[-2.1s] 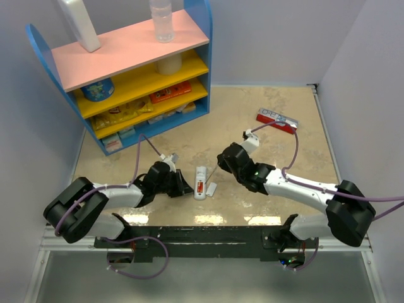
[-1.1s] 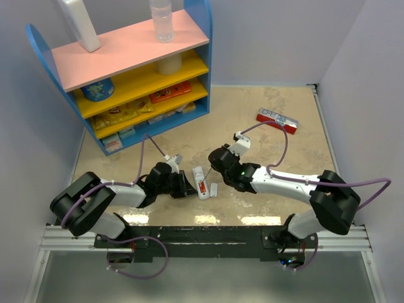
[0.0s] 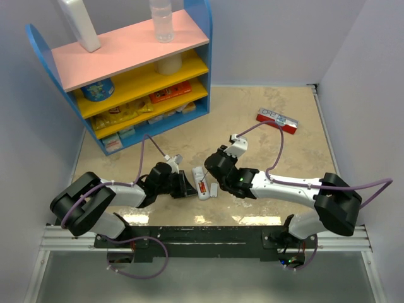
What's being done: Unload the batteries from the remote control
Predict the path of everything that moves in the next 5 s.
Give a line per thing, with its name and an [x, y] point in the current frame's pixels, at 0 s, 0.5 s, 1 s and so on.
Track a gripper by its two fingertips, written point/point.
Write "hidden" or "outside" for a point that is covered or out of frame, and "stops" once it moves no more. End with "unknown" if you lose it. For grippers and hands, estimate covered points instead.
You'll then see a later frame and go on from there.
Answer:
robot's left gripper: [196, 192]/[197, 192] [196, 192]/[197, 192] [196, 192]/[197, 192] [196, 192]/[197, 192] [197, 192]/[198, 192] [197, 192]/[198, 192] [197, 191]/[199, 191] [197, 191]/[199, 191] [196, 190]/[197, 189] [189, 186]/[193, 185] [190, 184]/[193, 184]

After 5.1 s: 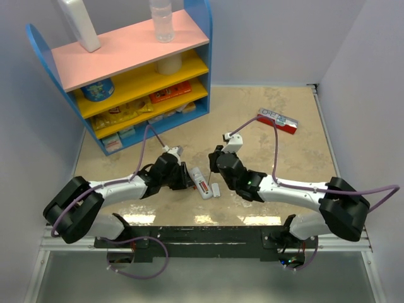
robot's left gripper: [190, 184]/[194, 183] [192, 182]/[196, 182] [192, 182]/[196, 182] [193, 182]/[196, 181] [193, 182]/[197, 182] [192, 181]/[196, 181] [190, 174]/[193, 173] [194, 174]/[197, 174] [196, 173]/[199, 172] [197, 172]/[199, 172] [192, 173]/[196, 173]
robot's right gripper: [210, 154]/[213, 154] [211, 155]/[213, 155] [208, 155]/[211, 155] [207, 156]/[210, 156] [204, 162]/[207, 162] [204, 163]/[206, 163] [203, 165]/[206, 164] [201, 167]/[203, 166] [192, 175]/[195, 174] [187, 181]/[190, 180] [203, 160]/[206, 160]

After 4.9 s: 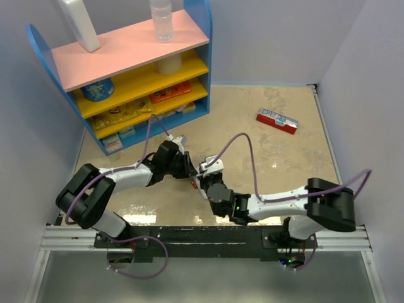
robot's left gripper: [194, 173]/[197, 173] [193, 154]/[199, 157] [200, 164]/[204, 171] [206, 170]/[207, 172] [206, 172]/[206, 172] [207, 178]/[207, 178] [207, 178]/[207, 178] [204, 171]/[207, 178] [187, 162]/[194, 164] [186, 170]/[191, 170] [189, 171]/[193, 171]
robot's right gripper: [201, 163]/[203, 162] [210, 153]/[213, 153] [209, 156]/[211, 156] [207, 156]/[209, 157] [216, 151]/[231, 148] [204, 164]/[215, 157] [205, 164]/[214, 159] [208, 165]/[209, 164] [214, 160]/[216, 159] [203, 171]/[205, 169] [201, 170]/[203, 169]

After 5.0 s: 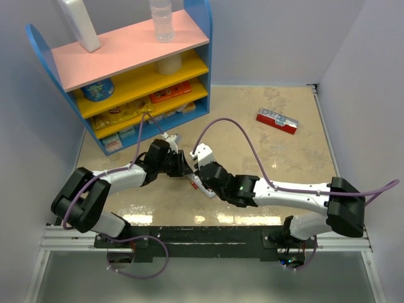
robot's left gripper: [189, 171]/[192, 171] [192, 168]/[195, 168] [196, 173]/[199, 173] stops
robot's right gripper: [201, 170]/[203, 169] [199, 174]/[201, 173] [199, 174]/[201, 173] [196, 177]/[198, 175] [190, 185]/[191, 183] [190, 188]/[192, 187] [191, 185]/[193, 184] [196, 178]/[198, 176] stops

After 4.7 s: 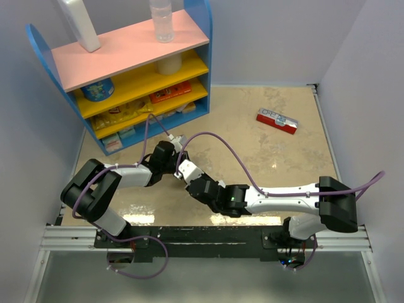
red-orange battery: hidden hidden hidden hidden hidden [190, 201] [185, 213] [182, 221] [181, 224] stops
red-orange battery: hidden hidden hidden hidden [210, 181] [211, 173] hidden hidden [210, 171] stops
robot's left gripper: [196, 172]/[198, 172] [196, 172]/[198, 172] [196, 172]/[198, 172] [194, 174]/[195, 174] [193, 175]/[195, 175] [193, 179]/[195, 179] [195, 181]/[196, 181] [195, 172]/[197, 172] [199, 180]/[201, 180] [200, 175]/[201, 175] [201, 172]/[203, 172]
robot's right gripper: [197, 178]/[199, 176] [197, 178]/[198, 176] [196, 178]/[198, 176] [197, 180]/[198, 178] [196, 181]/[198, 179] [201, 170]/[203, 168] [209, 158]/[211, 157] [214, 155]/[216, 155] [228, 153]/[230, 153] [227, 152]/[229, 152] [226, 156]/[228, 156]

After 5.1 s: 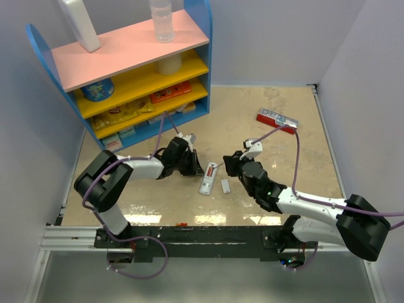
red-orange battery: [181, 224] [181, 224] [181, 224] [181, 224] [181, 224] [181, 224] [181, 224] [182, 220] [182, 213] [184, 211] [189, 206]
red-orange battery: [210, 171] [210, 171] [210, 171] [210, 170] [203, 166] stops
thin clear-handled screwdriver: [225, 162] [225, 162] [226, 163] [227, 165] [222, 163] [207, 169] [193, 203] [191, 208] [192, 201] [193, 198] [196, 190]
robot's left gripper: [202, 172]/[203, 172] [202, 172]/[204, 172] [203, 172]/[204, 172] [203, 172]/[204, 172] [203, 172]/[204, 172] [191, 166]/[193, 166] [169, 162]/[171, 162] [168, 171]/[170, 171] [167, 178]/[169, 178] stops
robot's right gripper: [225, 156]/[227, 156] [224, 157]/[226, 157] [225, 157]/[227, 158] [228, 161]/[229, 161] [223, 158]/[225, 158] [208, 159]/[210, 159] [186, 208]/[187, 207] [186, 206]/[187, 204] [189, 195]/[191, 194] [187, 194]/[189, 192] [195, 183]/[196, 182]

